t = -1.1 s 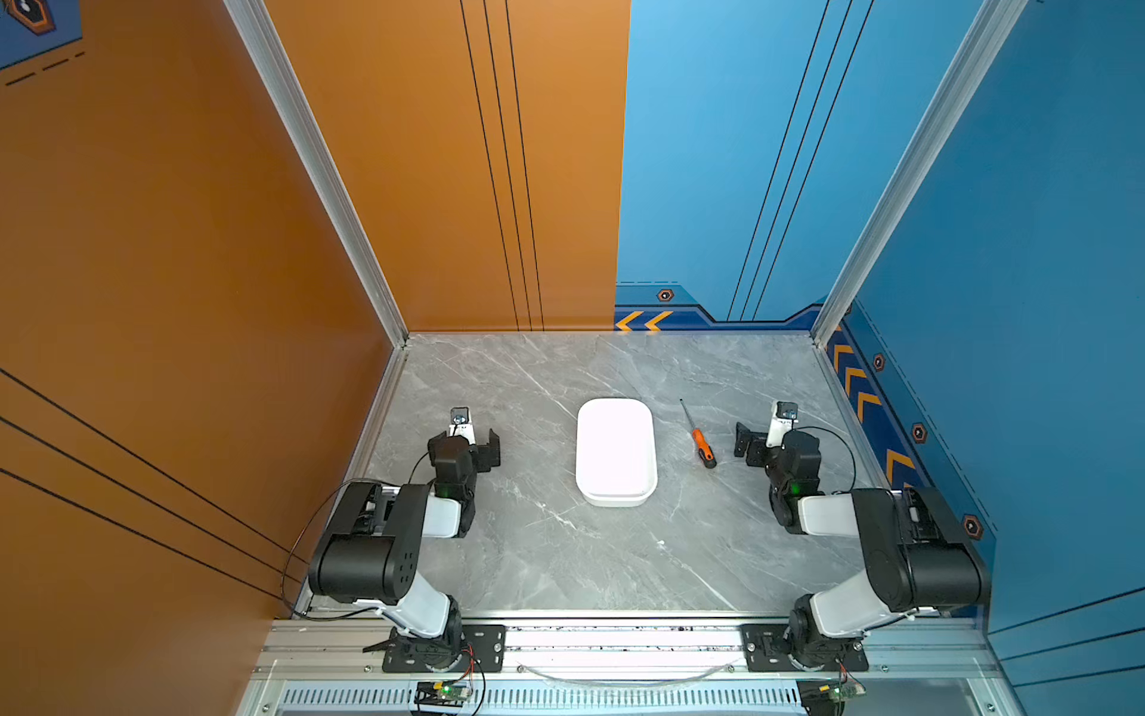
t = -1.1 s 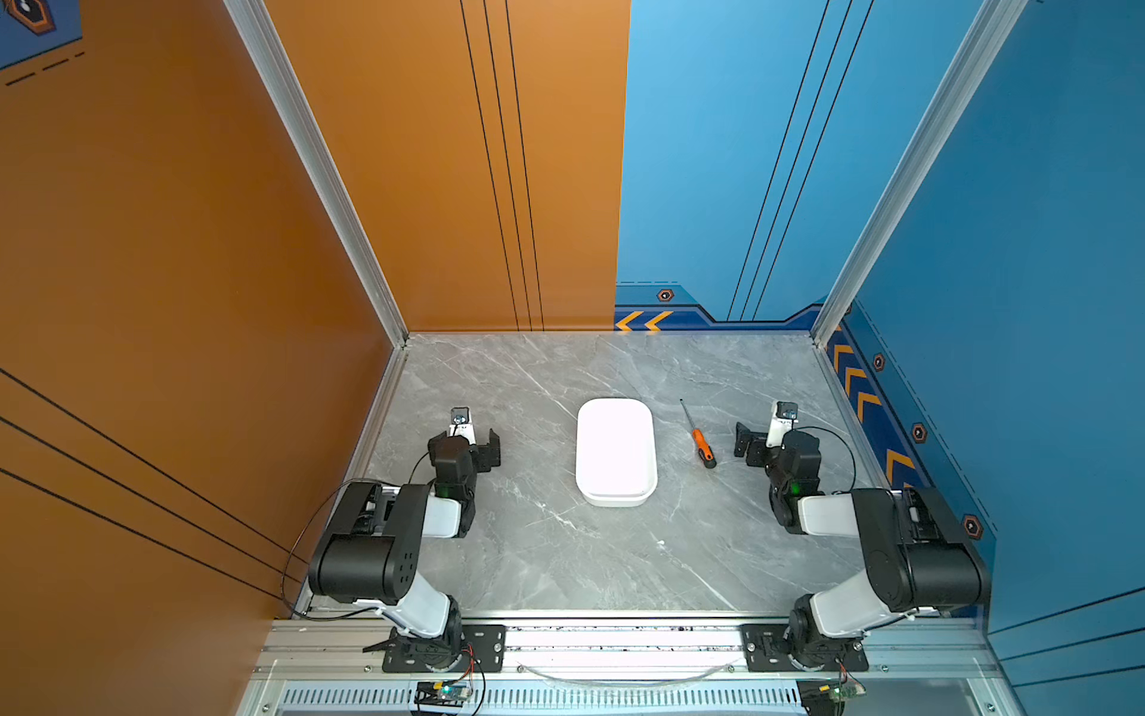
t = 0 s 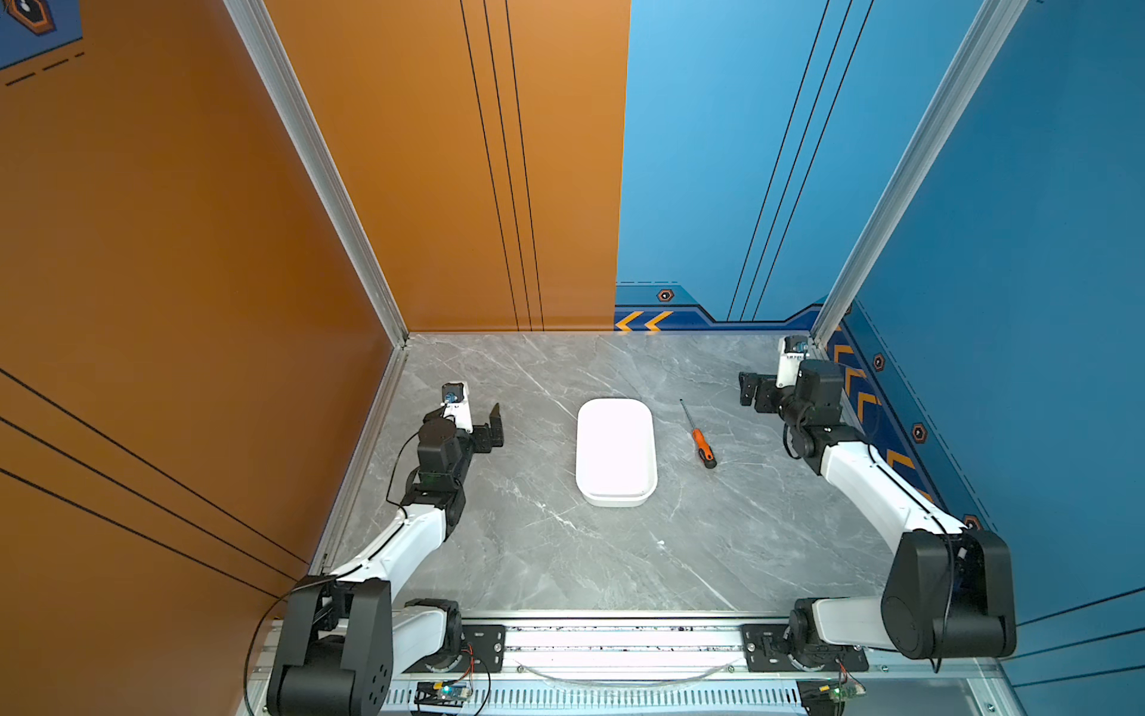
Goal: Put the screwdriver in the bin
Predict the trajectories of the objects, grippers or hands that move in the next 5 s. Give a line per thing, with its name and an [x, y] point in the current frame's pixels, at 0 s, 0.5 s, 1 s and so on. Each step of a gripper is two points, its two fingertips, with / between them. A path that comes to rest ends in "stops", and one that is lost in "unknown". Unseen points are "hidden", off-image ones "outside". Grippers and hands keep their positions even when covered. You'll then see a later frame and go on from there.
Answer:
orange-handled screwdriver: [699, 439] [699, 439] [699, 439] [699, 439] [699, 439] [700, 439] [701, 439] [697, 432] [677, 408] [627, 408] [621, 434]
left gripper: [497, 403]/[447, 405] [522, 404]/[484, 403] [553, 415]/[528, 403] [561, 420]/[534, 405] [565, 425]/[539, 409] stops
right gripper: [741, 374]/[789, 376] [714, 381]/[751, 380] [692, 426]/[730, 421] [691, 439]/[727, 434] [691, 449]/[724, 443] [694, 455]/[720, 449] [701, 455]/[715, 450] [696, 449]/[710, 444] [670, 427]/[685, 425] [617, 428]/[633, 430] [612, 454]/[628, 455]

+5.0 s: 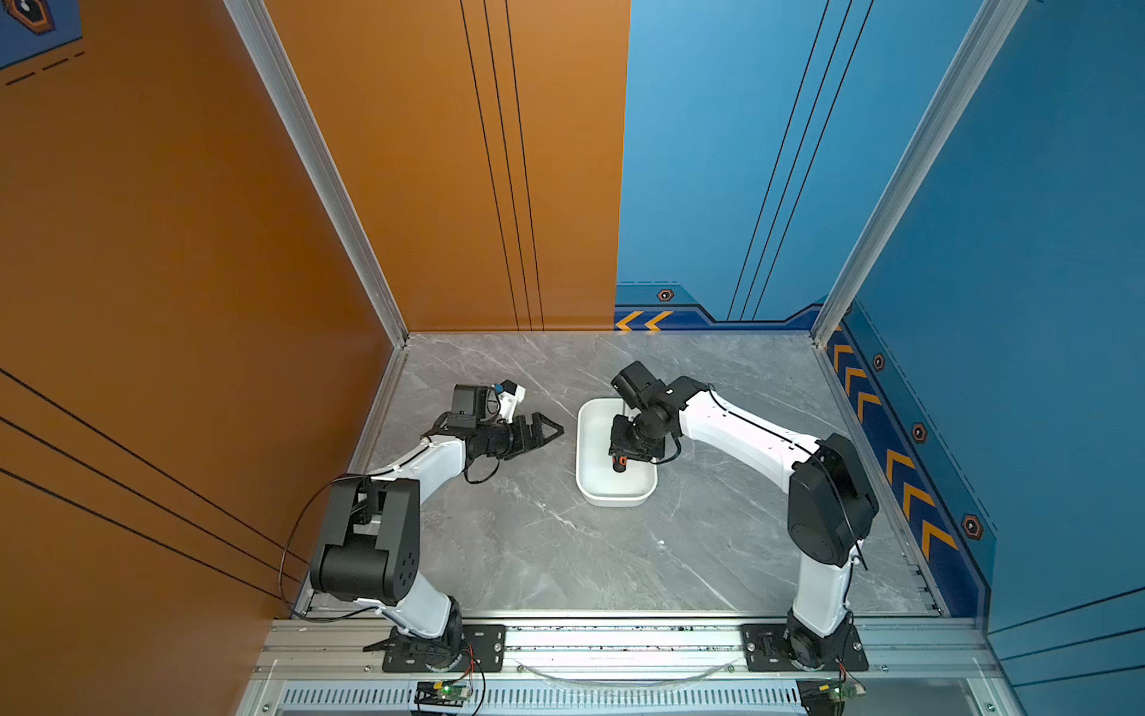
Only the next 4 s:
orange-handled screwdriver: [621, 433] [621, 446] [615, 458] stops
left gripper: [565, 430]/[540, 413] [565, 430]/[540, 413] [565, 430]/[540, 413] [565, 430]/[540, 413] [565, 430]/[540, 413] [565, 429]/[539, 413] [553, 425]/[524, 413] [516, 420]/[475, 420] [503, 424]/[456, 426]
right gripper: [612, 453]/[628, 455] [612, 464]/[628, 464] [607, 474]/[623, 474] [607, 480]/[623, 480] [606, 482]/[623, 482] [604, 474]/[629, 474] [634, 435]/[669, 437] [739, 406]/[781, 408] [748, 435]/[791, 439]

